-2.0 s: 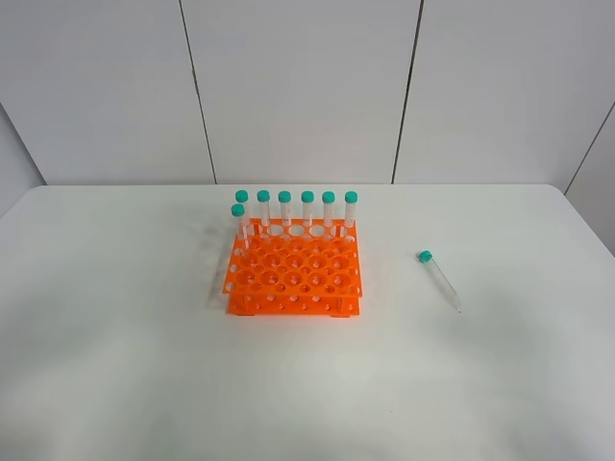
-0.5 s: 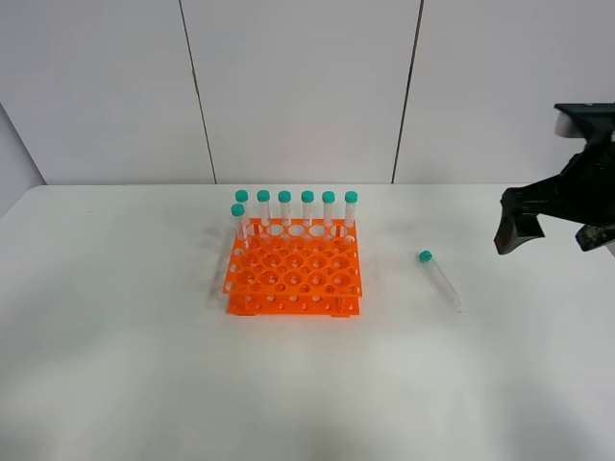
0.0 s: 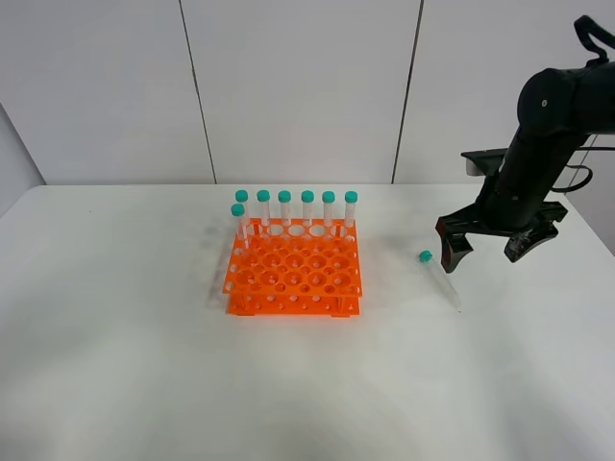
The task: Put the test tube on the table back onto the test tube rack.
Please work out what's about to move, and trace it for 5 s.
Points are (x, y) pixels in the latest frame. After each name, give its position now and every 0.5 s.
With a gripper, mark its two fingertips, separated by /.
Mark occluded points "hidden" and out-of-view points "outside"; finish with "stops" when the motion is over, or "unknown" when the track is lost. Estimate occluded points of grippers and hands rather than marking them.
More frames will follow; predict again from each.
clear test tube with green cap: (441, 280) (441, 280) (441, 280) (441, 280) (441, 280) (441, 280) (441, 280) (442, 280) (443, 276) (447, 236) (471, 157)
right gripper: (448, 272)/(511, 261) (429, 271)/(488, 261) (424, 289)/(479, 279) (425, 297)/(475, 287) (436, 297)/(465, 291) (438, 296)/(462, 291) (438, 295)/(461, 290) (440, 297)/(460, 293) (445, 296)/(458, 293) (448, 258)/(460, 255) (472, 190)/(460, 177)

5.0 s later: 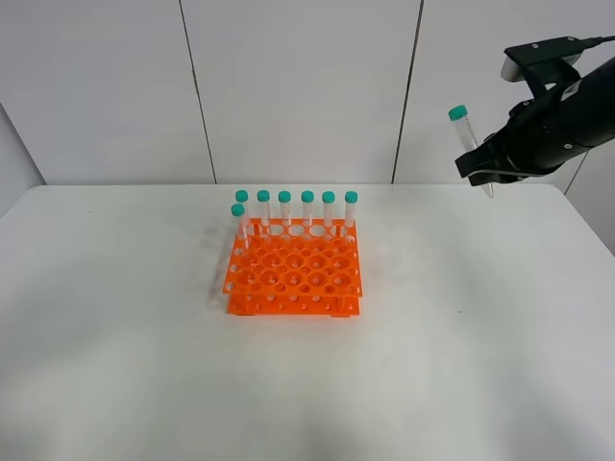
clear test tube with green cap: (474, 152) (444, 215) (400, 247) (393, 255) (390, 246) (376, 231) (348, 249) stops
left gripper: outside outside outside outside outside (151, 190)/(107, 203) (243, 186)/(201, 219) (311, 200)/(269, 234) (327, 182)/(281, 212) (341, 202)/(296, 228) (367, 188)/(322, 214)
right gripper: (473, 182)/(461, 171) (466, 271)/(445, 247) (424, 299)/(400, 276) (421, 305)/(395, 283) (416, 293)/(391, 274) (401, 274)/(377, 259) (373, 296)/(352, 278) stops

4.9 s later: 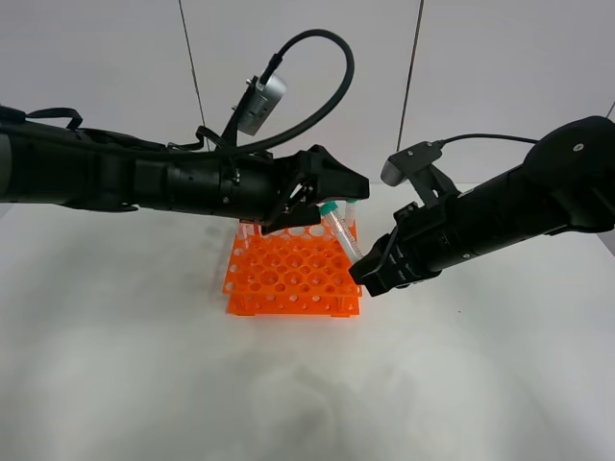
left gripper: (368, 187)/(321, 214) (359, 194)/(326, 212) (351, 200)/(330, 210) (349, 202)/(331, 210) stops
right gripper: (372, 293)/(352, 275) (372, 293)/(352, 275) (373, 294)/(351, 276) (379, 298)/(342, 282) (396, 286)/(347, 273) (449, 248)/(391, 246) (522, 232)/(448, 243) (561, 256)/(481, 266) (599, 281)/(515, 288) (613, 341)/(563, 342) outside

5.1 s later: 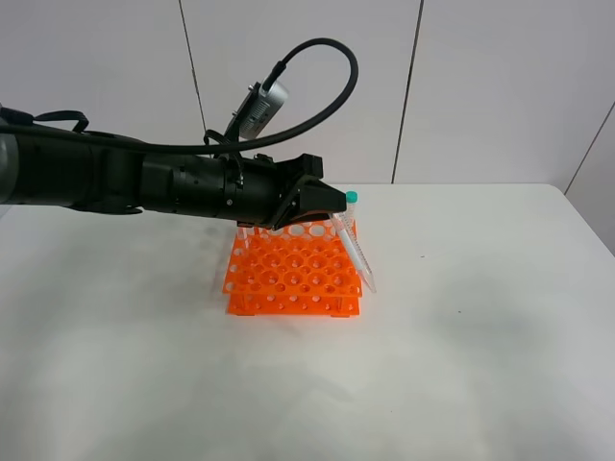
clear test tube with green cap: (351, 248) (351, 248) (348, 247) (332, 235) (296, 211) (279, 196) (274, 199) (264, 213) (270, 201) (261, 197) (263, 206)
left gripper: (345, 202)/(331, 210) (345, 202)/(330, 210) (342, 201)/(327, 210) (330, 192)/(313, 196) (306, 171)/(284, 165) (294, 171)/(276, 152) (291, 190)/(281, 163) (286, 210)/(275, 184) (299, 190)/(284, 172) (284, 180)/(269, 164) (286, 193)/(270, 175)

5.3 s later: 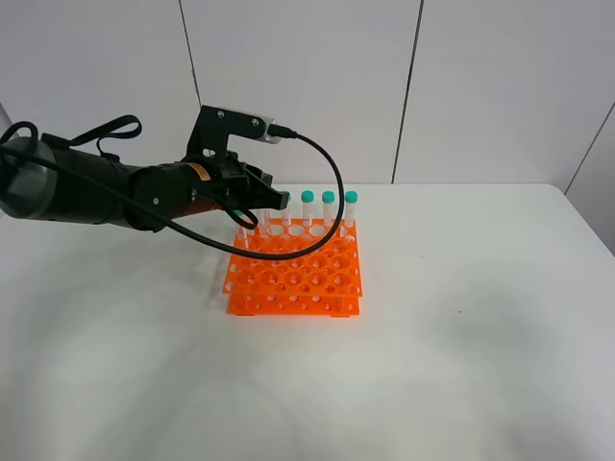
clear test tube with green cap: (263, 211) (263, 216) (263, 220) (262, 225) (260, 225) (261, 229) (262, 234) stops
left gripper: (286, 201)/(270, 181) (287, 206)/(271, 186) (288, 212)/(271, 191) (288, 218)/(272, 197) (286, 217)/(269, 196) (287, 222)/(271, 201) (288, 229)/(272, 207) (289, 232)/(275, 211) (289, 235)/(281, 215) (290, 237)/(285, 219) (286, 200)/(283, 181)

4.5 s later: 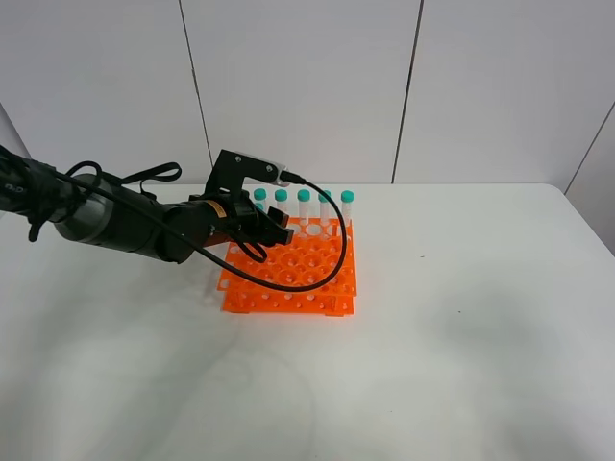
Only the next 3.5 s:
left gripper: (290, 237)/(285, 219) (286, 198)/(283, 180) (248, 192)/(243, 169) (204, 217)/(167, 207) (145, 244)/(80, 246) (77, 295)/(17, 298) outside outside

